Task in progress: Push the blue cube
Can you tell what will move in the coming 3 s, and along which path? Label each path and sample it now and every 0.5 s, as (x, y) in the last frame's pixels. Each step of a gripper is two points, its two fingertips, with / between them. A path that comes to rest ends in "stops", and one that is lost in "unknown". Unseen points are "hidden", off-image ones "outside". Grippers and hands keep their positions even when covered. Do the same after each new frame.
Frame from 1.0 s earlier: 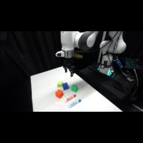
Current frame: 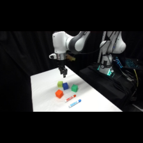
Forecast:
black robot gripper: (62, 74)/(64, 77) (64, 78)/(65, 79) (65, 82)/(65, 83) (65, 84)/(66, 84) (64, 81)/(65, 82) (63, 75)/(64, 76) (61, 70)/(64, 72)

